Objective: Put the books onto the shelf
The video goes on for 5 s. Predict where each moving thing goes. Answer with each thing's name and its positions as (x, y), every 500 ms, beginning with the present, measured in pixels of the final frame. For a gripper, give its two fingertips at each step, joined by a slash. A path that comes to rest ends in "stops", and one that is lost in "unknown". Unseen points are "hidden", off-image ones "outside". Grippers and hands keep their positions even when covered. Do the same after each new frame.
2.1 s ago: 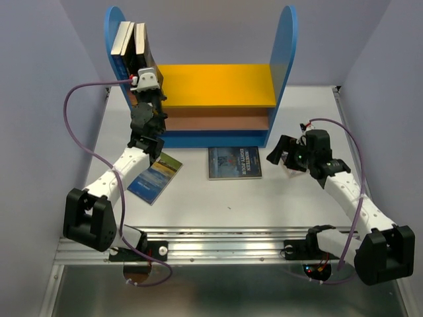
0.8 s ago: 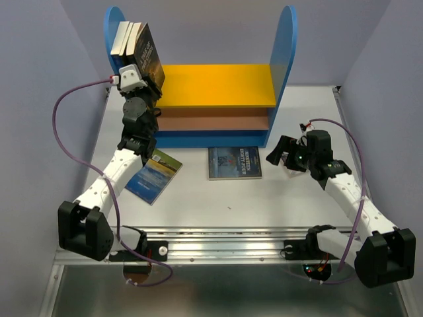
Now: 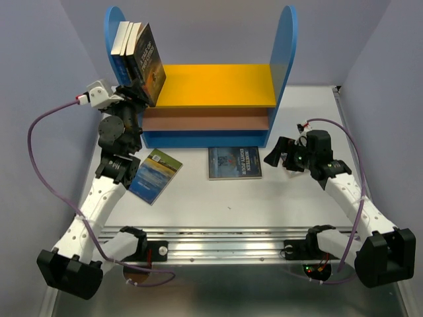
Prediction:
robot's left gripper: (124, 85)/(136, 79) (159, 76)/(159, 76) (171, 63)/(171, 63) (153, 57)/(153, 57) (149, 56)/(149, 56) (150, 56)/(150, 56) (148, 55)/(149, 55) (148, 53)/(162, 52) (145, 53)/(172, 50) (139, 54)/(168, 53) (171, 150)/(189, 146)

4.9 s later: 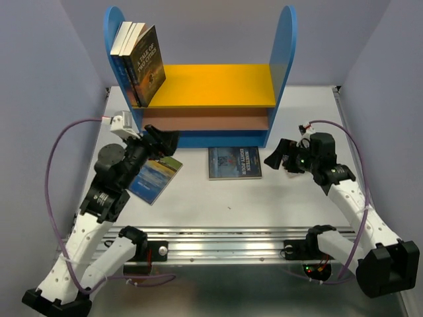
dark blue Nineteen Eighty-Four book: (235, 162) (235, 162) (235, 162) (240, 162) (244, 169) (237, 192) (236, 192) (236, 192) (237, 193) (245, 190) (243, 189)
robot's left gripper: (162, 135)/(181, 132) (185, 185)/(200, 178) (197, 170)/(213, 164) (215, 167)/(216, 167) (221, 181)/(221, 181) (222, 224)/(230, 225) (207, 186)/(227, 186) (210, 182)/(226, 184) (221, 186)/(227, 187) (227, 194)/(231, 194) (225, 195)/(228, 195)
robot's right gripper: (264, 161)/(281, 164) (250, 170)/(268, 173) (249, 169)/(268, 173) (247, 165)/(264, 170) (249, 167)/(267, 169) (240, 174)/(258, 172) (251, 156)/(271, 160) (250, 185)/(267, 191) (244, 185)/(259, 190) (242, 173)/(258, 177) (252, 178)/(252, 178)

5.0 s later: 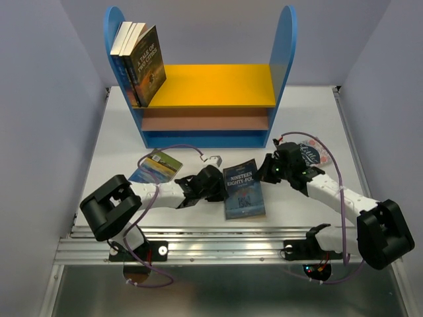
dark blue Nineteen Eighty-Four book: (243, 189) (245, 181) (243, 182) (242, 181) (238, 175) (219, 148) (175, 68) (164, 65) (154, 62) (149, 61) (149, 62)
robot's left gripper: (225, 195)/(228, 195) (215, 183)/(233, 182) (213, 183)/(227, 186) (224, 181)/(233, 188) (227, 183)/(228, 184) (212, 159)/(215, 160) (172, 92)/(177, 93) (165, 82)/(170, 83) (146, 74)/(151, 74) (143, 74)/(148, 73) (143, 75)/(147, 74)
robot's right gripper: (252, 178)/(252, 178) (254, 169)/(254, 169) (254, 167)/(254, 167) (251, 169)/(251, 169) (251, 164)/(251, 164) (254, 148)/(269, 151) (260, 147)/(278, 151) stops

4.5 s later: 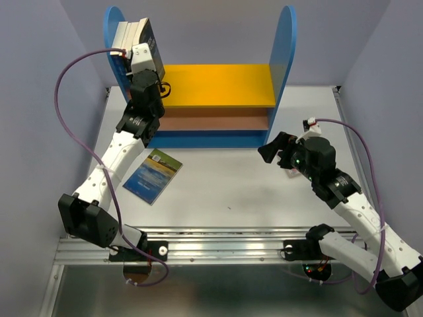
floral Little Women book: (305, 157) (305, 157) (305, 157) (305, 157) (305, 157) (305, 157) (305, 157) (305, 157) (305, 157) (299, 160) (280, 170)
robot's left gripper: (143, 74)/(147, 73) (143, 75)/(147, 74) (141, 78)/(152, 75) (141, 83)/(157, 78) (134, 86)/(152, 80) (128, 88)/(140, 83) (153, 116)/(154, 116) (191, 183)/(192, 183) (192, 181)/(199, 179) (191, 181)/(201, 177) (196, 183)/(207, 179)
robot's right gripper: (260, 148)/(278, 152) (260, 148)/(279, 152) (260, 148)/(279, 152) (260, 149)/(278, 153) (258, 150)/(277, 154) (257, 150)/(276, 154) (260, 155)/(279, 160) (299, 159)/(317, 173) (327, 130)/(343, 145) (302, 136)/(319, 146) (284, 162)/(302, 172)

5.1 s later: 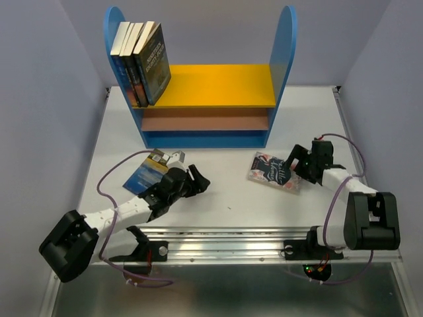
floral Little Women book: (276, 172) (268, 173) (260, 173) (249, 176) (231, 176) (225, 177) (223, 179) (221, 182) (221, 184) (221, 185) (225, 184)
robot's left gripper: (197, 184)/(209, 181) (208, 186)/(221, 184) (212, 182)/(229, 179) (205, 190)/(222, 185) (189, 190)/(205, 181) (190, 198)/(206, 189) (194, 198)/(210, 189) (194, 191)/(212, 183) (192, 185)/(210, 176) (199, 202)/(215, 191) (203, 191)/(214, 182)
robot's right gripper: (282, 166)/(299, 175) (261, 182)/(279, 187) (267, 165)/(288, 171) (251, 184)/(269, 187) (209, 203)/(226, 199) (238, 163)/(259, 162) (234, 168)/(253, 164) (225, 198)/(243, 194) (223, 190)/(244, 187) (221, 165)/(241, 160) (219, 182)/(238, 179)

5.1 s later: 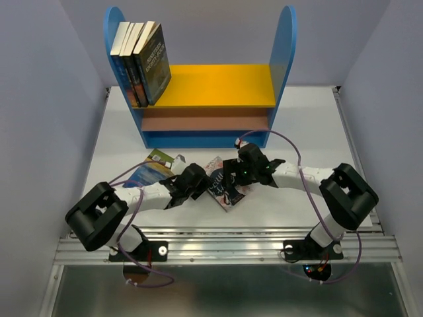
floral Little Women book: (227, 184) (224, 182) (222, 181) (221, 169) (220, 160) (216, 164) (206, 146) (189, 106) (175, 76) (164, 67) (157, 66)
robot's left gripper: (204, 189)/(213, 181) (206, 180)/(211, 176) (205, 179)/(210, 175) (196, 187)/(211, 176) (192, 167)/(205, 163) (206, 166)/(210, 166) (200, 160)/(204, 161) (169, 101)/(176, 101) (176, 80)/(183, 81) (160, 75)/(166, 74) (149, 74)/(156, 73)
robot's right gripper: (221, 186)/(239, 182) (221, 189)/(238, 188) (229, 188)/(231, 188) (227, 180)/(230, 179) (233, 168)/(235, 167) (230, 174)/(232, 172) (232, 161)/(248, 157) (251, 161)/(271, 161) stops

